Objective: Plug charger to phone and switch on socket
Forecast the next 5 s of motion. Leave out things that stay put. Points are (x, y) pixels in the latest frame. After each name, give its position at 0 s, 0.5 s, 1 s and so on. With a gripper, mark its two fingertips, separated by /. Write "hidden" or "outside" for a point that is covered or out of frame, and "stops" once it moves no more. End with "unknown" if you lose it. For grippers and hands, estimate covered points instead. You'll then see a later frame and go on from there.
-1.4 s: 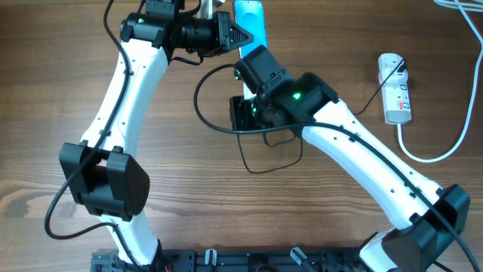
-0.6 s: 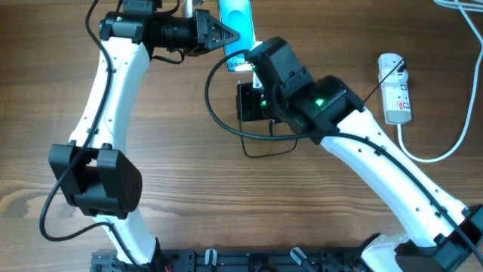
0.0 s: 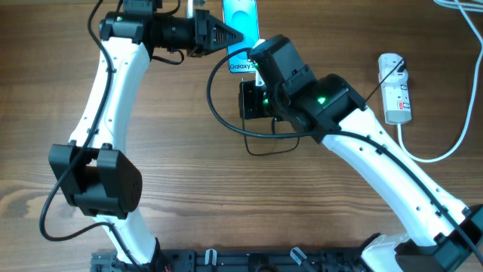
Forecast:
blue-screen Galaxy phone: (241, 35) (242, 35) (243, 36) (242, 36) (242, 36) (242, 36) (241, 39) (239, 40) (236, 44) (218, 60) (248, 104)
black charger cable: (301, 122) (301, 121) (302, 120) (303, 120) (302, 119) (302, 119) (302, 120) (302, 121) (300, 123) (296, 129) (304, 139)
robot's left gripper: (240, 38)/(241, 38) (241, 39)/(241, 39) (242, 39)/(242, 39) (241, 39)/(241, 39) (241, 39)/(241, 39) (241, 39)/(241, 39) (241, 42)/(241, 42) (236, 43)/(237, 43) (239, 47)/(239, 46) (218, 63)/(218, 63) (247, 105)/(247, 105)
robot's right gripper: (244, 97)/(244, 97) (248, 94)/(249, 94) (247, 93)/(247, 93) (247, 94)/(247, 94) (246, 94)/(246, 94) (245, 93)/(245, 93) (244, 94)/(245, 94) (241, 92)/(241, 92) (232, 87)/(244, 85) (239, 118)/(279, 114) (258, 111)/(298, 115)

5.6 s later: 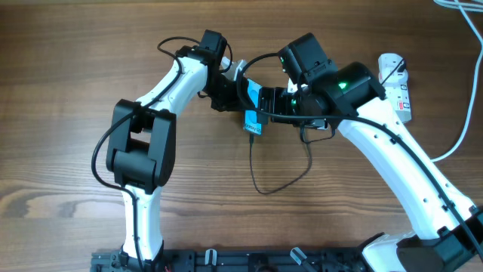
robot's left gripper: (253, 108)/(253, 108) (253, 111)/(254, 110) (238, 112)/(252, 110) (205, 102)/(237, 96) (145, 56)/(183, 41) stops
robot's right gripper: (259, 113)/(299, 117) (259, 113)/(299, 117) (260, 114)/(300, 118) (261, 117)/(301, 122) (258, 109)/(298, 113) (286, 92)/(327, 100) (378, 69)/(416, 92) (430, 70)/(457, 101) (426, 84)/(452, 111) (417, 86)/(444, 111) (411, 85)/(437, 109)

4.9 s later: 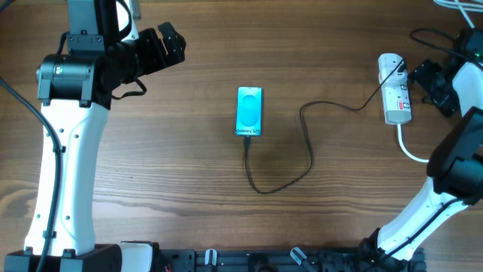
robot's right gripper: (415, 82)/(442, 106) (408, 85)/(434, 108) (407, 86)/(432, 110) (403, 88)/(428, 112) (419, 80)/(446, 110) (372, 86)/(411, 108) (371, 145)/(406, 167) (384, 143)/(417, 171) (357, 139)/(402, 137) (338, 145)/(382, 132) (344, 139)/(388, 131)

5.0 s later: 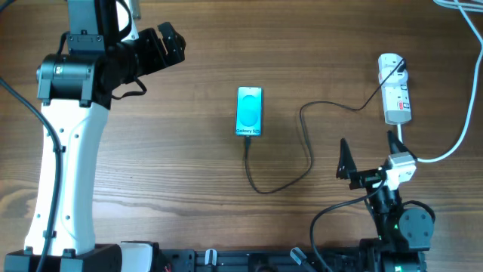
robot's left gripper: (145, 58)/(183, 42) (145, 58)/(183, 42) (145, 58)/(183, 42) (145, 58)/(183, 42) (145, 58)/(183, 42) (141, 77)/(180, 61) (145, 120)/(182, 110) (143, 142)/(182, 146) (146, 140)/(185, 146) (138, 138)/(178, 144) (131, 143)/(171, 145)

